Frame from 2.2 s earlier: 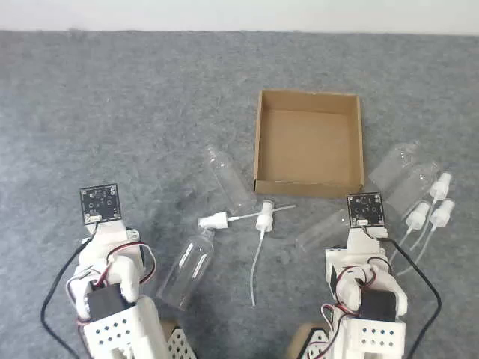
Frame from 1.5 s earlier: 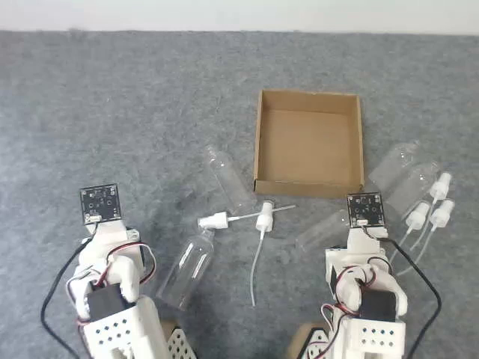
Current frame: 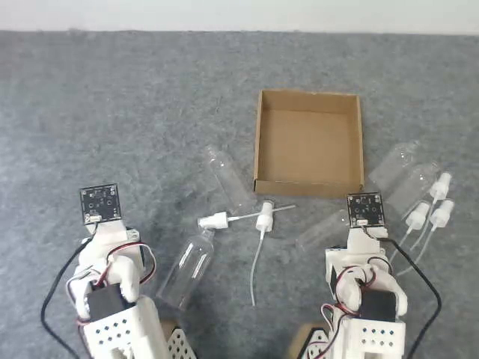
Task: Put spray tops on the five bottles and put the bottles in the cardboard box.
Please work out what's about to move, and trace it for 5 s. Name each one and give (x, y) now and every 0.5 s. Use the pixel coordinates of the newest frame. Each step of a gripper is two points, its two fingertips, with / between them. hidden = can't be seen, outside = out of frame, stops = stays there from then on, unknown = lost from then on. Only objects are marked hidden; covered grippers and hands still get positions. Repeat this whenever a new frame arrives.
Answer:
left gripper: (114, 229)/(106, 230) (114, 229)/(106, 230) (114, 229)/(106, 230) (114, 229)/(106, 230) (114, 229)/(106, 230) (115, 229)/(107, 229) (119, 228)/(111, 228) (123, 227)/(116, 227) stops
right gripper: (355, 233)/(362, 233) (355, 233)/(362, 233) (355, 233)/(362, 233) (355, 233)/(362, 233) (355, 233)/(362, 233) (358, 229)/(366, 229) (372, 207)/(386, 208) (386, 185)/(406, 188) (401, 177)/(423, 181) (417, 190)/(437, 197) (433, 203)/(451, 212)

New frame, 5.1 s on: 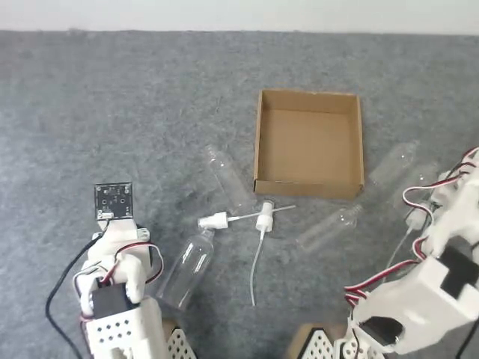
white spray top with tube: hidden hidden hidden hidden hidden (225, 212) (218, 215) stops
right gripper: (436, 206)/(454, 215) (441, 209)/(454, 217) (448, 205)/(458, 211) (364, 175)/(374, 175) (256, 169)/(266, 163) (208, 195)/(218, 188) (204, 192)/(219, 183) (280, 170)/(299, 165) (418, 169)/(436, 175) (451, 189)/(467, 200) (438, 186)/(455, 197)

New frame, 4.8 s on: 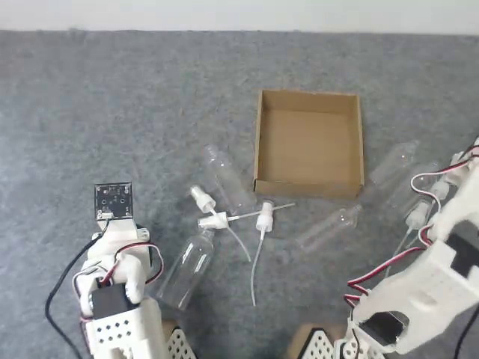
white spray top with tube: (433, 205) hidden hidden hidden hidden hidden hidden hidden hidden (224, 208) (225, 208)
right gripper: (442, 188)/(458, 200) (433, 183)/(450, 193) (442, 182)/(451, 188) (432, 147)/(443, 151) (349, 146)/(360, 146) (211, 179)/(221, 172) (195, 181)/(204, 173) (212, 180)/(221, 173) (211, 181)/(222, 173) (243, 165)/(262, 155) (341, 150)/(362, 149)

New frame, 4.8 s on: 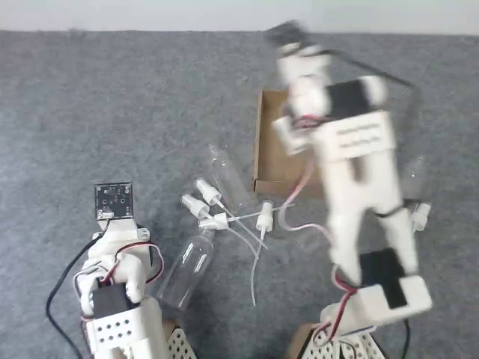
white spray top with tube: (410, 237) (410, 237) hidden hidden hidden hidden hidden hidden (209, 205) stops
right gripper: (300, 135)/(321, 129) (403, 171)/(423, 177) (443, 188)/(460, 198) (440, 193)/(454, 201) (437, 197)/(448, 204) (420, 171)/(431, 175) (241, 171)/(251, 165) (213, 190)/(223, 182) (210, 189)/(226, 179) (302, 167)/(324, 162) (384, 164)/(409, 167)

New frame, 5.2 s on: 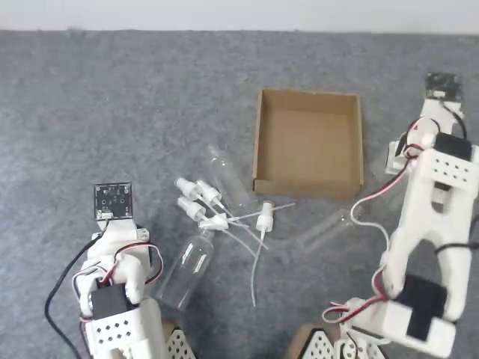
clear plastic bottle: (404, 186) hidden hidden hidden (437, 263) (439, 258) (439, 259) hidden hidden hidden hidden
left gripper: (126, 226)/(118, 227) (126, 226)/(118, 227) (126, 226)/(118, 227) (126, 226)/(118, 227) (126, 226)/(118, 227) (126, 226)/(118, 227) (126, 222)/(119, 223) (130, 205)/(121, 205) (140, 191)/(129, 190) (178, 191)/(156, 192) (175, 178)/(155, 179)
right gripper: (397, 171)/(423, 177) (407, 182)/(430, 189) (416, 199)/(438, 206) (424, 226)/(446, 228) (423, 239)/(445, 238) (423, 232)/(445, 229) (421, 236)/(444, 233) (414, 244)/(437, 239) (408, 251)/(431, 245) stops

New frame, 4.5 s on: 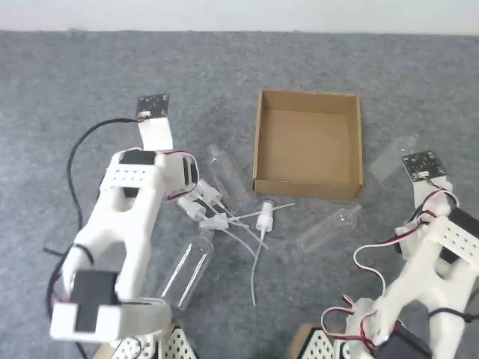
white spray top with tube: (210, 221) (201, 225) (192, 228) (189, 230) (192, 228) (192, 232) (180, 232) (165, 231) (153, 230) (153, 229) (150, 225)
white spray top with tube: (206, 203) (199, 209) (191, 215) (189, 218) (190, 218) (194, 218) stops
clear plastic bottle: (187, 271) (180, 270) (172, 270) (168, 269) (169, 269) (177, 271) stops
left gripper: (178, 191)/(156, 192) (175, 178)/(155, 179) (172, 165)/(154, 167) (164, 178)/(142, 178) (166, 205)/(146, 203) (153, 204)/(127, 200) (142, 210)/(116, 205) (132, 220)/(109, 214) (125, 228)/(103, 221) (125, 229)/(104, 223) (122, 225)/(108, 221)
right gripper: (407, 252)/(430, 246) (407, 253)/(429, 247) (407, 253)/(429, 247) (406, 254)/(429, 248) (406, 254)/(429, 248) (406, 254)/(428, 248) (404, 256)/(427, 250) (403, 259)/(425, 253) stops

